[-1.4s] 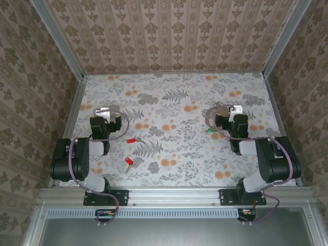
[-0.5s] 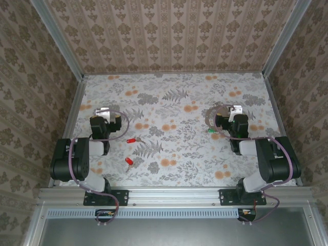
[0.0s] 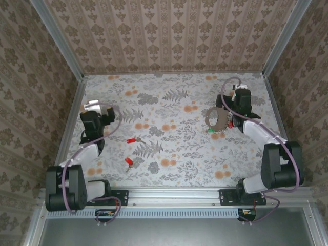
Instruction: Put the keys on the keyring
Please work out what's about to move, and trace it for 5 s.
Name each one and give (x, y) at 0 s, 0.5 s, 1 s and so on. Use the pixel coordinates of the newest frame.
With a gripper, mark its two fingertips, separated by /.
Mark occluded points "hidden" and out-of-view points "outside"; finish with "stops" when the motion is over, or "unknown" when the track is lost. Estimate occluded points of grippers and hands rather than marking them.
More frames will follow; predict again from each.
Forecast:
large metal keyring plate: (217, 119) (217, 119) (217, 119) (215, 119) (203, 122) (197, 124) (197, 124) (194, 126) (193, 127) (193, 126) (193, 123)
key with green tag: (213, 131) (213, 131) (213, 131) (212, 131) (200, 134) (194, 136) (194, 136) (191, 138) (189, 139) stops
key with red tag: (230, 124) (230, 124) (230, 124) (230, 124) (221, 123) (215, 122) (216, 123) (214, 127) (212, 129) (211, 129) (209, 129)
key with blue tag: hidden hidden hidden (231, 120) (220, 120) (213, 120) (213, 121) (211, 125) (209, 128) (208, 127) (207, 126)
robot's left gripper: (89, 111)/(108, 108) (101, 112)/(114, 103) (135, 107)/(149, 104) (138, 108)/(152, 106) (140, 109)/(152, 107) (165, 109)/(172, 108) (178, 116)/(185, 116) (178, 119)/(184, 119) stops
robot's right gripper: (221, 97)/(239, 100) (206, 110)/(218, 116) (203, 114)/(213, 119) (198, 117)/(208, 121) (178, 120)/(188, 124) (205, 106)/(212, 110) (204, 113)/(211, 116) (201, 120)/(206, 124) (201, 119)/(206, 121) (198, 118)/(201, 120) (201, 117)/(201, 118)

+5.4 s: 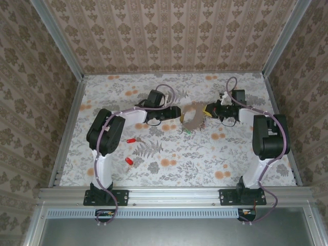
large metal keyring plate: (194, 117) (194, 108) (193, 108) (192, 106) (191, 103) (185, 96) (180, 99) (178, 99) (177, 100) (177, 101) (175, 102)
key with green tag: (188, 132) (189, 122) (188, 122) (187, 121) (184, 120) (174, 116) (168, 119) (166, 119) (164, 119) (163, 120) (159, 120)
key with red tag: (203, 125) (203, 119) (202, 117) (202, 117) (200, 116) (193, 110) (189, 111) (188, 108) (187, 109) (186, 112) (182, 116)
key with blue tag: (203, 121) (204, 115) (206, 113) (204, 114) (202, 112) (195, 106) (191, 109) hidden hidden (186, 110) (183, 114)
robot's left gripper: (171, 116)/(180, 114) (177, 107)/(183, 104) (177, 108)/(182, 105) (184, 101)/(184, 100) (182, 96)/(182, 96) (175, 89)/(175, 89) (171, 92)/(171, 92) (168, 92)/(168, 92) (168, 92)/(168, 92) stops
robot's right gripper: (203, 110)/(203, 111) (205, 103)/(205, 103) (203, 101)/(203, 102) (203, 99)/(203, 100) (206, 95)/(207, 99) (220, 83)/(231, 85) (192, 116)/(198, 108) (183, 123)/(185, 119) (182, 118)/(184, 115) (181, 121)/(183, 118) (181, 125)/(183, 122)

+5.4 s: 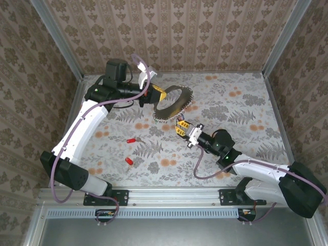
large metal keyring plate: (173, 104) (173, 103) (173, 103) (173, 102) (173, 102) (173, 102) (173, 100) (172, 99) (174, 106) (177, 114) (179, 121)
key with green tag: (157, 121) (157, 121) (157, 121) (157, 120) (157, 120) (156, 119) (159, 119) (162, 120) (164, 124) (167, 129) (169, 134)
robot's left gripper: (166, 95)/(166, 95) (166, 95)/(166, 95) (166, 95)/(166, 95) (165, 94)/(165, 94) (165, 94)/(165, 94) (165, 93)/(165, 93) (165, 91)/(165, 91) (164, 91)/(164, 91) (161, 100)/(163, 100) (167, 115)/(171, 114) (165, 122)/(171, 121)
robot's right gripper: (175, 126)/(177, 123) (172, 122)/(174, 119) (172, 120)/(174, 117) (171, 120)/(174, 116) (172, 118)/(174, 115) (173, 116)/(174, 114) (175, 114)/(175, 114) (178, 114)/(179, 113) (182, 113)/(182, 113) (185, 119)/(185, 119) (188, 122)/(189, 122)

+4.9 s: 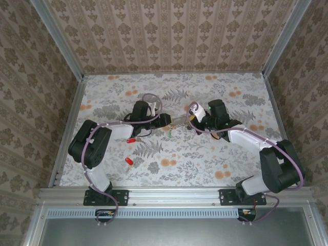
large metal keyring plate: (179, 120) (178, 124) (178, 127) (179, 128) (178, 123) (177, 128) (177, 132) stops
key with green tag: (170, 134) (167, 134) (164, 135) (165, 137) (171, 139) (171, 143) stops
robot's left gripper: (166, 122)/(172, 120) (163, 115)/(169, 115) (168, 118)/(172, 119) (172, 126)/(174, 126) (177, 127)/(179, 128) (168, 122)/(172, 125) (171, 121)/(173, 126) (178, 125)/(179, 130) (181, 129)/(181, 134) (182, 129)/(182, 132) (183, 129)/(183, 129)
robot's right gripper: (188, 121)/(188, 121) (187, 122)/(187, 122) (182, 126)/(182, 126) (183, 133)/(184, 133) (183, 122)/(183, 122) (182, 122)/(182, 122) (182, 128)/(182, 127) (184, 131)/(184, 131) (184, 129)/(184, 129) stops

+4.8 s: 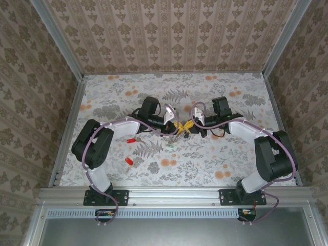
large metal keyring plate: (177, 133) (176, 133) (176, 132) (176, 132) (175, 131) (174, 131) (172, 131) (170, 133) (168, 134) (166, 138) (177, 136)
key with green tag: (171, 146) (171, 145) (172, 145) (172, 145) (172, 145) (171, 145) (169, 145) (166, 145) (162, 146) (156, 147) (175, 150)
robot's left gripper: (183, 129)/(183, 130) (182, 128)/(182, 128) (182, 127)/(182, 127) (180, 125)/(180, 125) (179, 123)/(179, 123) (179, 122)/(179, 122) (179, 123)/(179, 123) (179, 123)/(179, 123) (179, 121)/(179, 121) (175, 124)/(176, 125) (170, 119)/(171, 122)
robot's right gripper: (184, 128)/(184, 128) (186, 131)/(186, 126) (186, 127)/(189, 122) (182, 129)/(184, 126) (181, 132)/(182, 131) (183, 128)/(186, 123) (181, 125)/(182, 124) (182, 128)/(182, 128) (179, 132)/(179, 132) (177, 143)/(177, 143) (181, 127)/(181, 127)

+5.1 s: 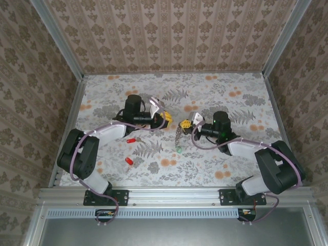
large metal keyring plate: (179, 136) (176, 137) (176, 140) (181, 140) (182, 141) (182, 143) (180, 142) (177, 138) (173, 130) (174, 131) (175, 132)
key with green tag: (179, 150) (170, 150) (173, 153) (180, 153) (181, 154) (181, 156) (178, 155) (175, 150) (167, 143) (168, 141) (168, 139)
robot's left gripper: (171, 118)/(172, 121) (176, 120)/(176, 124) (177, 126)/(177, 130) (180, 129)/(180, 132) (181, 131)/(181, 131) (181, 130)/(180, 133) (179, 129)/(179, 132) (168, 116)/(171, 122) (168, 122)/(172, 129) (170, 134)/(171, 136) (171, 134)/(171, 135)
robot's right gripper: (180, 125)/(181, 125) (180, 126)/(180, 126) (180, 129)/(180, 129) (181, 130)/(181, 130) (182, 131)/(182, 130) (183, 132)/(183, 132) (182, 131)/(182, 131) (179, 126)/(179, 125) (174, 124)/(175, 124) (176, 131)/(177, 131) (177, 131)/(177, 131)

